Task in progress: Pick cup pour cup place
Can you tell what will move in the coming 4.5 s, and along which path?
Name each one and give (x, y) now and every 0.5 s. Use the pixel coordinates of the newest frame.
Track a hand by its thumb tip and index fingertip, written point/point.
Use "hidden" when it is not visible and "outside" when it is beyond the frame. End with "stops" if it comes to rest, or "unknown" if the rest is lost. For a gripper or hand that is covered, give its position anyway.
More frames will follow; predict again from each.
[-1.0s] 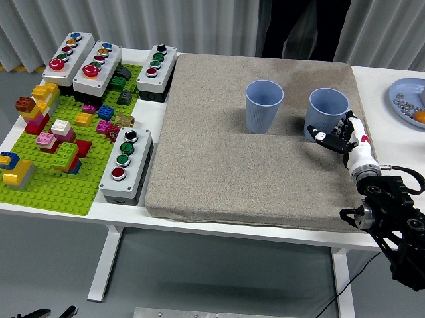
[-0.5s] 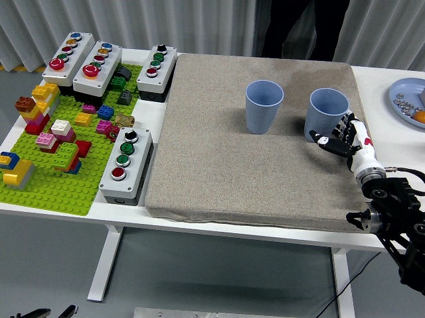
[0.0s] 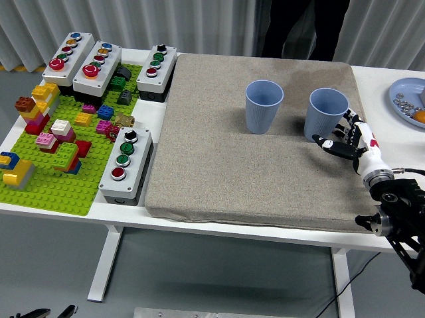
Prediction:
right robot hand: (314, 137)/(347, 109) (324, 138)/(353, 105) (336, 137)/(368, 102) outside outside outside outside outside outside outside

